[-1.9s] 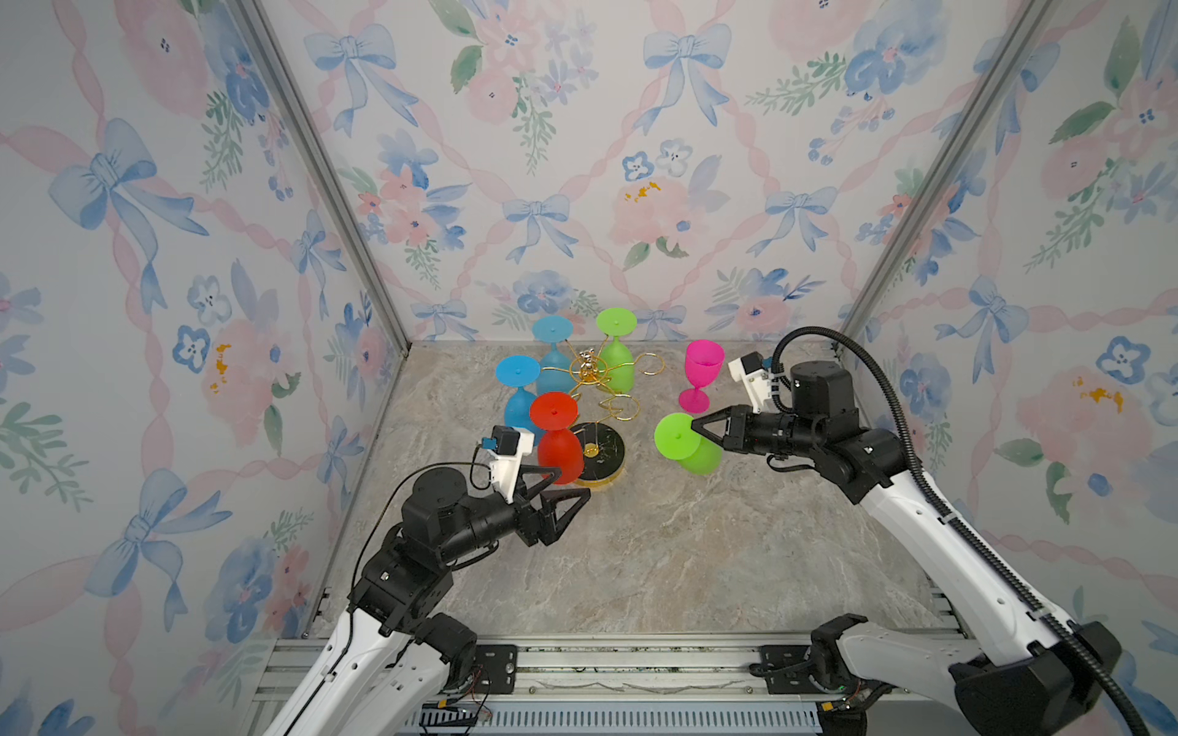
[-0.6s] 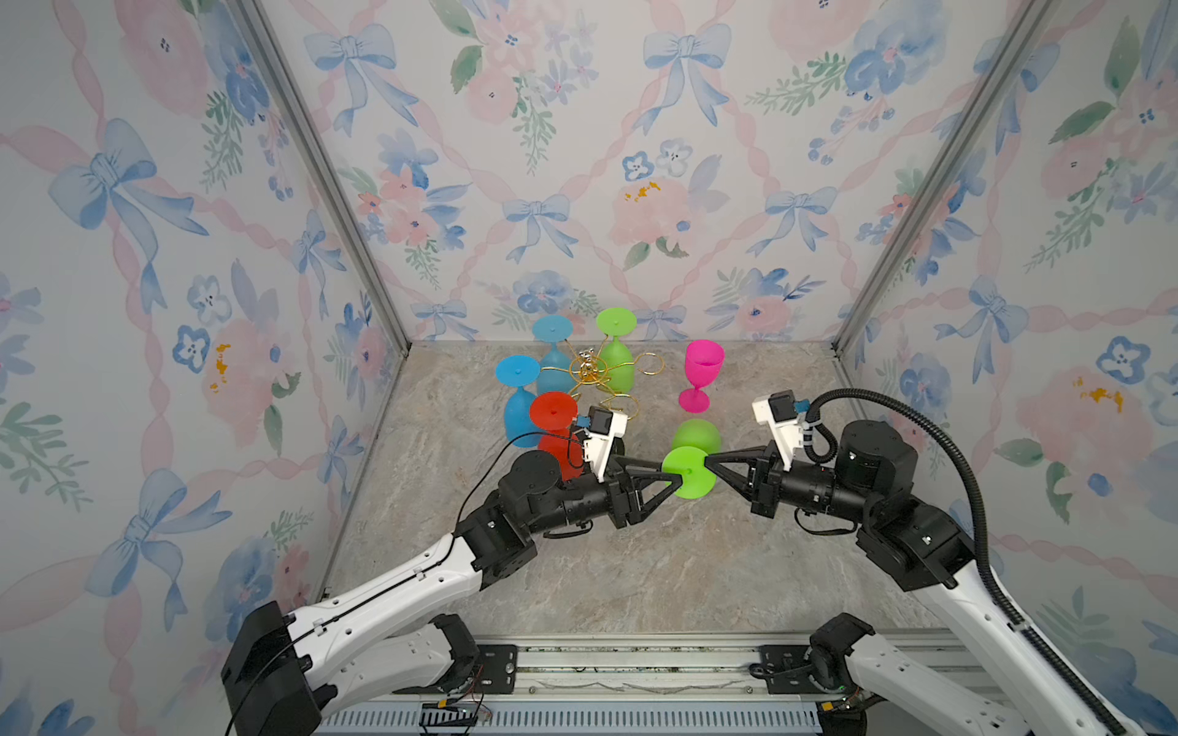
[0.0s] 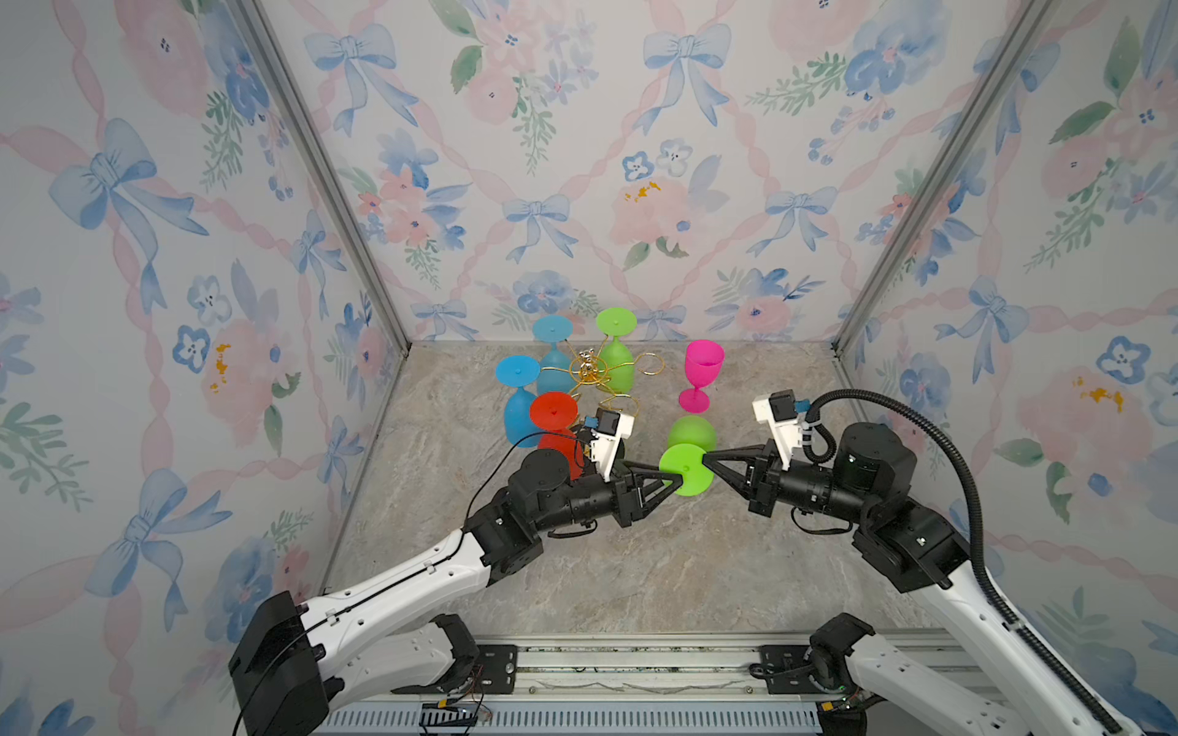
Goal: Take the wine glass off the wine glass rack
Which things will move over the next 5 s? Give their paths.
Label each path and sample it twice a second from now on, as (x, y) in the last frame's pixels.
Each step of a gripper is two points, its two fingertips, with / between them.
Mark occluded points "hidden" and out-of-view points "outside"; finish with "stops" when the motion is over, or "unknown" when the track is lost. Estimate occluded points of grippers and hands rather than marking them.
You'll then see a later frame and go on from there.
green wine glass: (690, 454) (683, 453) (683, 457) (681, 460) (680, 463) (697, 480) (686, 476) (676, 473) (666, 469) stops
robot's left gripper: (673, 474)/(681, 480) (675, 475)/(677, 476) (680, 479)/(681, 480) (691, 499)/(691, 500) (686, 508)/(687, 510) (690, 545)/(690, 547) (666, 527)/(666, 529) (652, 519)/(652, 520) (647, 517)/(647, 518) stops
robot's right gripper: (703, 458)/(704, 458) (703, 457)/(703, 456) (702, 466)/(713, 455) (738, 435)/(766, 425) (738, 428)/(769, 437) (728, 426)/(758, 437) (725, 423)/(757, 431) (707, 420)/(733, 425) (690, 425)/(709, 426) (689, 434)/(707, 435) (688, 441)/(701, 441)

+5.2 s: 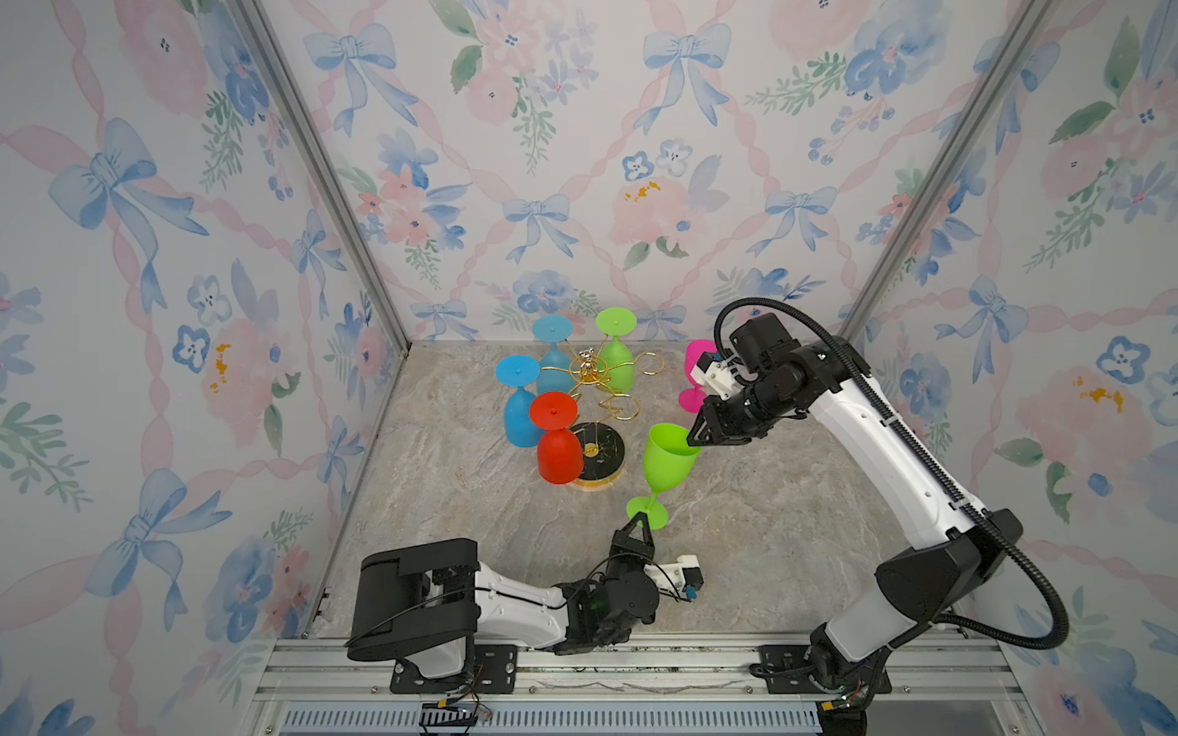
green wine glass: (666, 467) (666, 467) (666, 469) (666, 466) (697, 457) (728, 446) (755, 426) (761, 408) (757, 390) (753, 375) (744, 375)
robot's left gripper: (644, 514)/(644, 515) (643, 515)/(643, 516) (644, 517)/(642, 521) (648, 516)/(643, 531) (648, 506)/(655, 534) (636, 511)/(660, 551) (588, 494)/(625, 525) (567, 489)/(606, 514) (539, 484)/(580, 504) (516, 473)/(559, 486) (495, 466)/(540, 473)
robot's right gripper: (688, 443)/(698, 443) (687, 446)/(693, 446) (691, 447)/(693, 447) (692, 445)/(693, 445) (722, 436)/(723, 436) (759, 433)/(760, 433) (788, 412)/(790, 412) (793, 388)/(794, 388) (783, 370)/(784, 370) (778, 363)/(778, 364) (767, 363)/(768, 363)

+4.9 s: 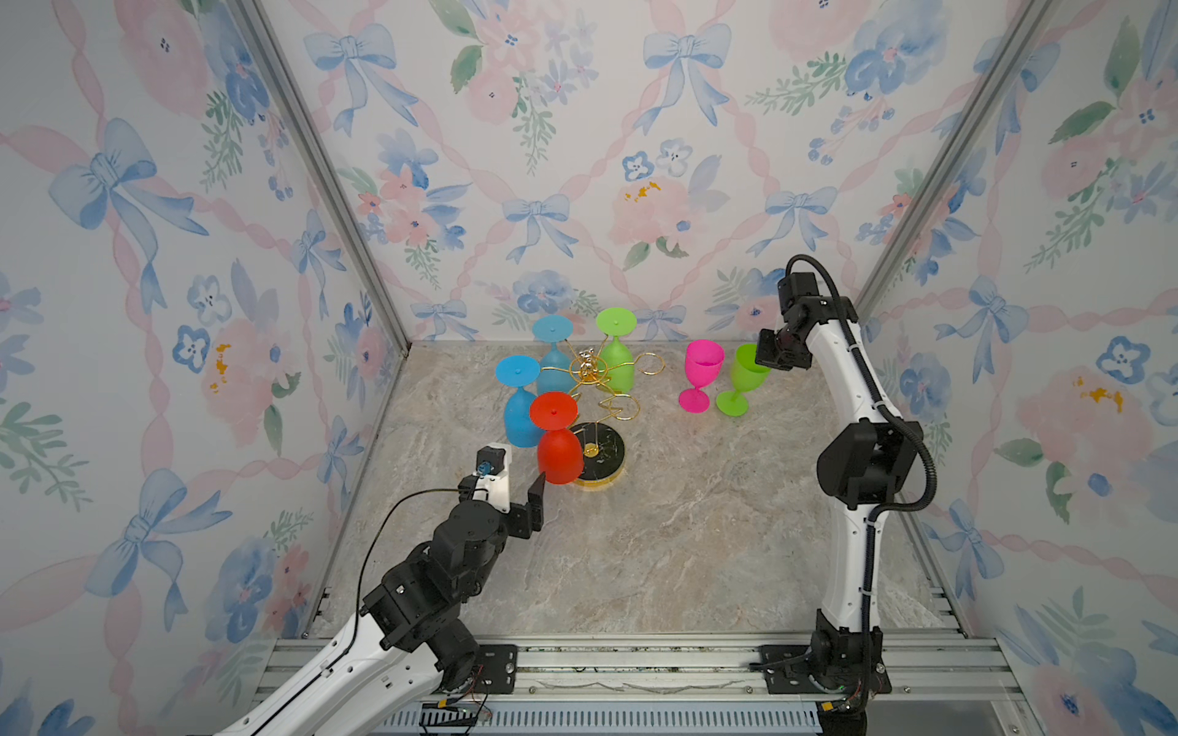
robot's left gripper: (499, 467)/(544, 475) (483, 465)/(530, 470) (480, 465)/(527, 469) (479, 465)/(526, 468) (479, 465)/(527, 468) (479, 465)/(528, 468) (477, 444)/(530, 443) (460, 450)/(510, 438) (468, 433)/(502, 415) (499, 428)/(522, 413) (509, 426)/(525, 413)
robot's right gripper: (769, 364)/(770, 364) (765, 361)/(766, 361) (764, 363)/(765, 363) (762, 361)/(765, 362) (755, 357)/(771, 360) (765, 332)/(797, 336) (739, 382)/(777, 381) (722, 417)/(759, 409) (708, 432)/(743, 423) (702, 435)/(737, 425) (697, 438)/(732, 427)

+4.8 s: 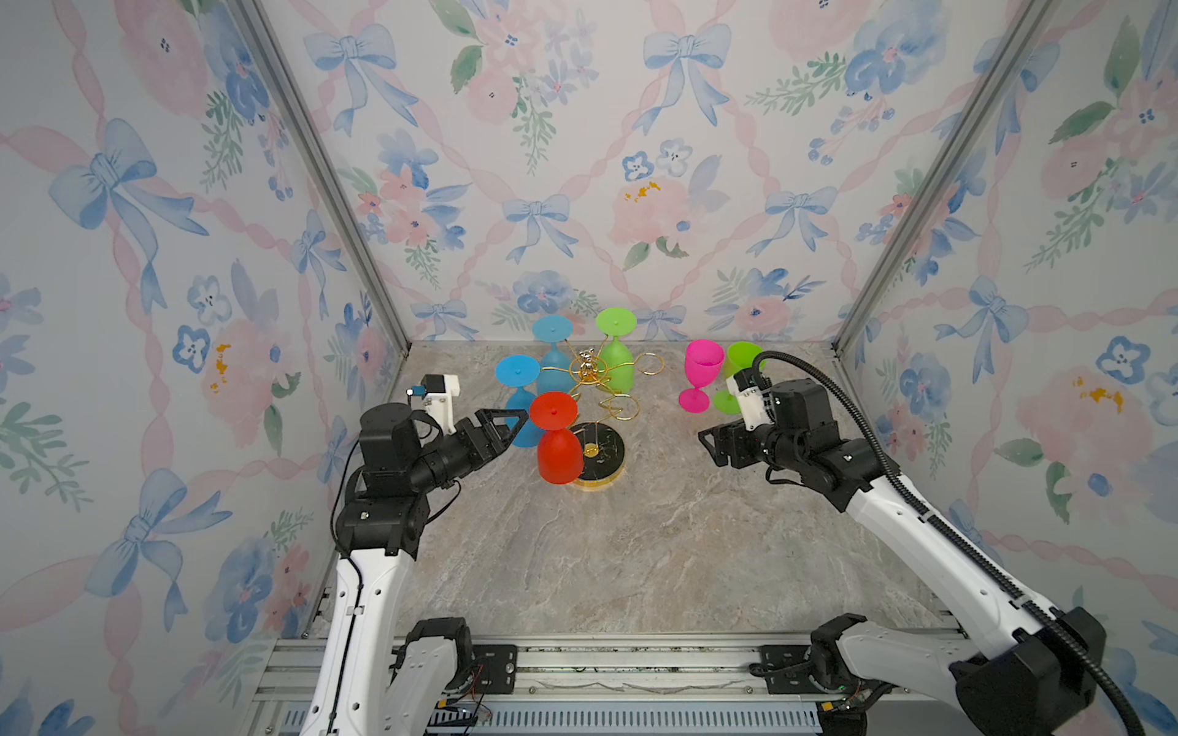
robot's left gripper: (507, 429)/(525, 414) (522, 426)/(536, 414) (530, 425)/(543, 413) (535, 421)/(546, 411) (537, 417)/(543, 411) (538, 415)/(541, 411) (538, 413)/(540, 412) (538, 411)/(539, 410) (537, 411)/(538, 410) (530, 406)/(530, 405) (525, 401)/(525, 400)

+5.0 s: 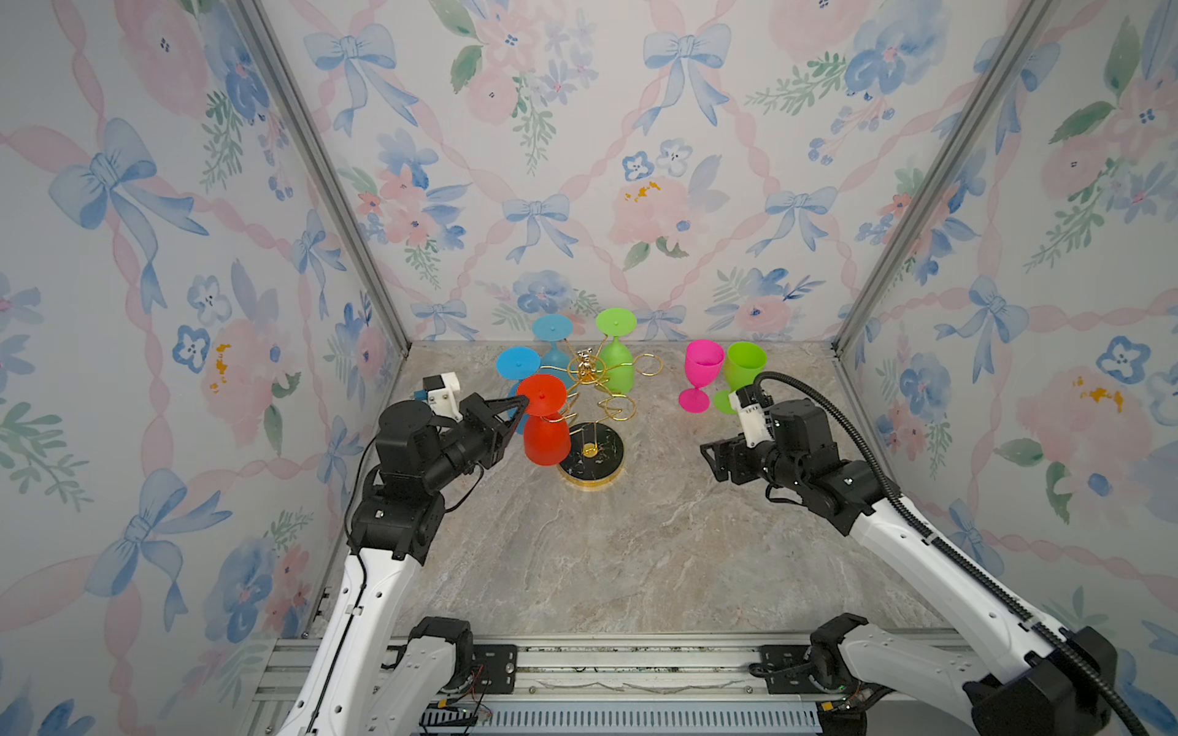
red wine glass: (545, 421) (547, 423) (554, 427) (553, 420) (546, 416) (532, 427) (517, 440) (510, 454) (537, 467) (574, 488) (617, 512)
robot's left gripper: (525, 401)/(525, 400) (531, 402)/(531, 401) (537, 400)/(537, 398) (541, 394)/(542, 393) (537, 391)/(537, 389) (505, 389)/(505, 388) (498, 419)/(498, 417) (497, 433)/(497, 431) (525, 452)/(526, 451) (562, 477)/(563, 477) (610, 501)/(611, 501)

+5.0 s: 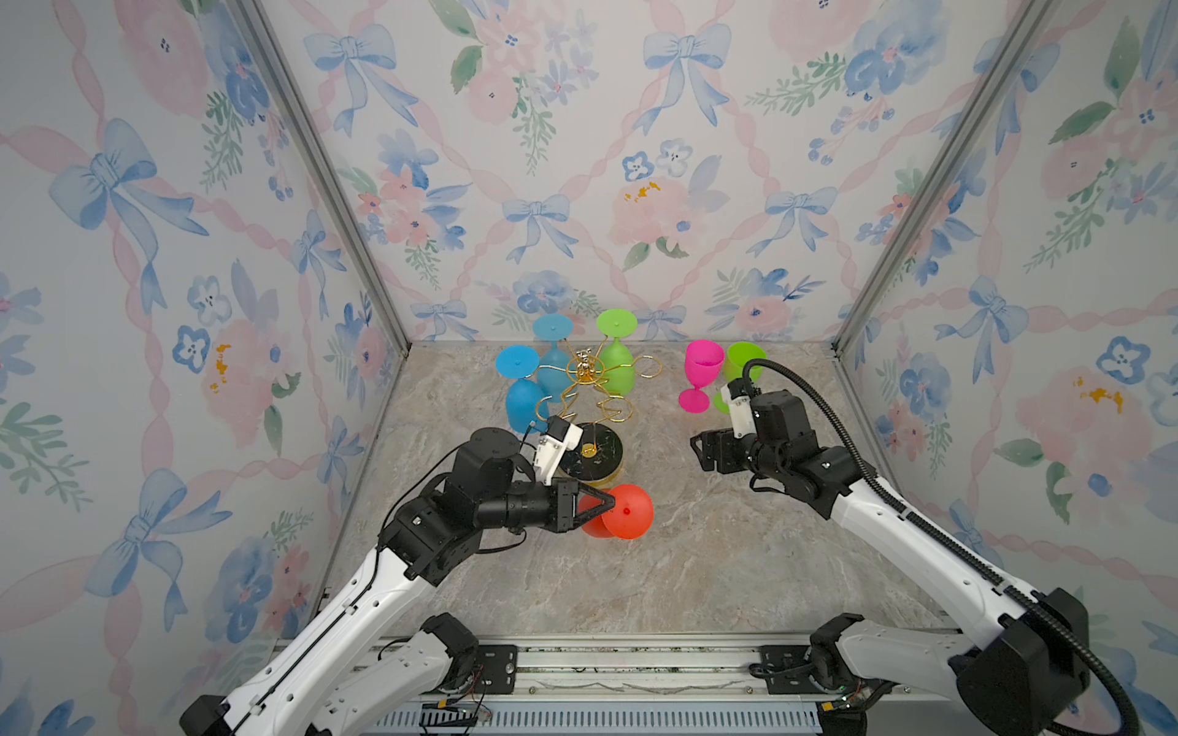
red wine glass: (617, 512) (680, 521) (699, 508) (681, 493) (666, 493) (661, 485) (650, 484) stops
robot's left gripper: (610, 501)/(611, 501) (680, 518)/(682, 519) (721, 536)/(723, 538) (698, 551)/(699, 553) (673, 553)/(673, 555) (660, 544)/(659, 545) (635, 541)/(634, 542) (631, 536)/(631, 537) (631, 535)/(630, 536) (631, 530)/(627, 535) (640, 522)/(633, 536)
robot's right gripper: (692, 441)/(730, 436) (732, 429)/(768, 436) (728, 440)/(762, 449) (722, 438)/(754, 448) (707, 432)/(740, 439) (691, 437)/(723, 443) (678, 445)/(704, 449) (665, 457)/(683, 459) stops

